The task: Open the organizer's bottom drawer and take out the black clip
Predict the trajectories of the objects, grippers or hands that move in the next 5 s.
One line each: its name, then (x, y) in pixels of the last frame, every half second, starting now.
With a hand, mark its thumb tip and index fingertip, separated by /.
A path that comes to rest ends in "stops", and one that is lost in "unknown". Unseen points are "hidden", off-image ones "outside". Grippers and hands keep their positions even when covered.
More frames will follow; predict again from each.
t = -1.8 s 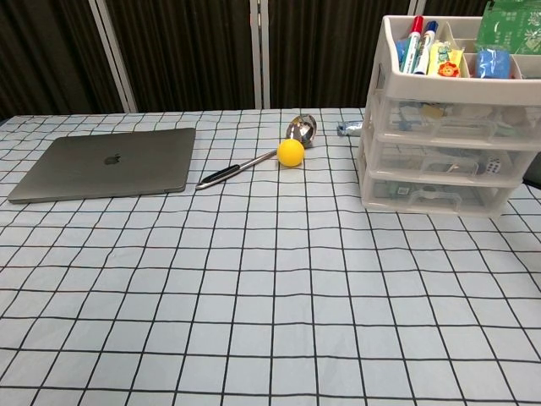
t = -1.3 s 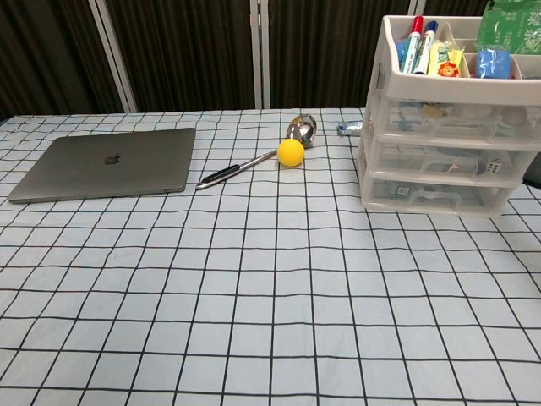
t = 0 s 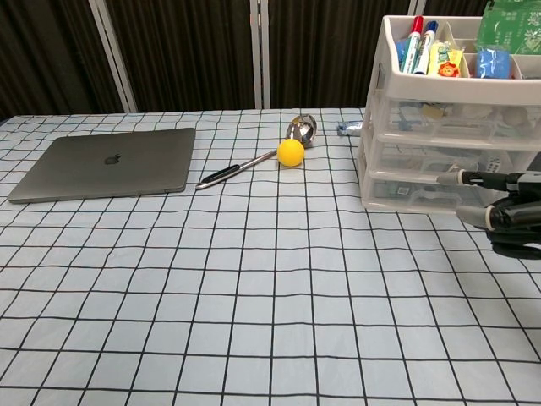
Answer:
clear plastic drawer: (434, 193) (434, 193) (434, 193) (434, 193) (430, 192) (426, 190) stops
five-fingered robot hand: (457, 211)/(438, 179) (433, 209)/(422, 194) (420, 213)/(415, 201) (418, 212)/(413, 202) (409, 208)/(403, 205) (396, 207)/(390, 209) (396, 204)/(387, 206) (407, 196)/(395, 199) (414, 198)/(402, 201) (414, 198)/(404, 202) (405, 195)/(394, 200)

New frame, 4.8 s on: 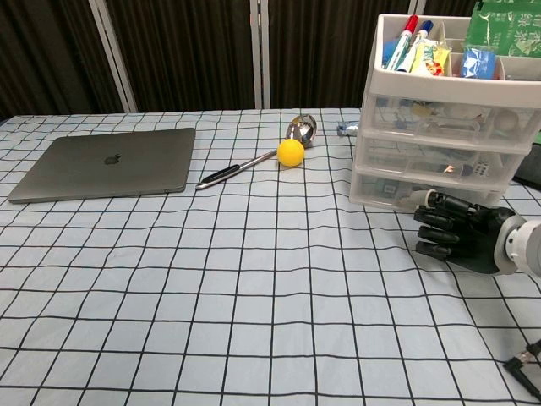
white plastic drawer organizer: (446, 113) (441, 110) (436, 109) (431, 108) (429, 108) stops
clear plastic drawer: (425, 190) (416, 188) (408, 189) (402, 195) (398, 202) (397, 203) (397, 203) (397, 203) (396, 206) (392, 220) (389, 228)
black clip: hidden hidden hidden (425, 190) (422, 196) (422, 196) (422, 196) (422, 196) (421, 200) (418, 215) (414, 225)
five-fingered robot hand: (410, 196)/(400, 201) (398, 192)/(386, 198) (390, 195)/(378, 201) (382, 203)/(368, 208) (372, 221)/(354, 217) (373, 234)/(355, 214) (411, 237)/(389, 183) (442, 239)/(414, 182) (444, 245)/(416, 208) (434, 250)/(413, 240) (429, 264)/(409, 254)

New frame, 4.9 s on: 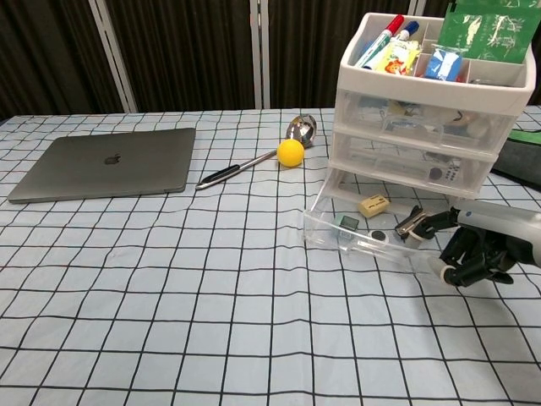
white plastic drawer organizer: (428, 110) (423, 116) (419, 121) stops
clear plastic drawer: (390, 226) (386, 235) (382, 241) (380, 242) (380, 242) (380, 242) (380, 242) (380, 242) (380, 242) (380, 242) (385, 241)
black clip: (414, 223) (411, 233) (408, 239) stops
five-fingered robot hand: (429, 261)/(409, 251) (431, 276)/(407, 263) (429, 288)/(402, 266) (420, 296)/(392, 236) (419, 293)/(390, 215) (423, 253)/(402, 193) (431, 241)/(412, 203) (422, 249)/(394, 210) (422, 250)/(397, 219) (423, 251)/(409, 230) (422, 252)/(411, 235)

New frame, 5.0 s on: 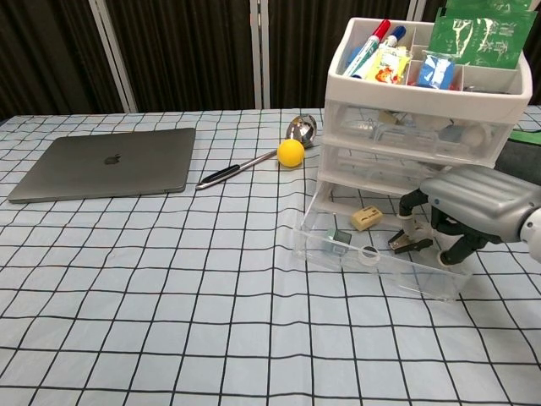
black clip: (409, 239) (412, 238) (413, 239) (413, 240) (411, 241) (410, 239) (411, 227) (441, 198) (489, 173) hidden (525, 278)
five-fingered robot hand: (422, 252)/(411, 235) (420, 245)/(413, 234) (421, 250)/(414, 239) (420, 250)/(414, 241) (417, 247)/(413, 241) (417, 242)/(413, 238) (419, 229)/(415, 225) (454, 201)/(450, 197) (506, 175)/(500, 171) outside outside

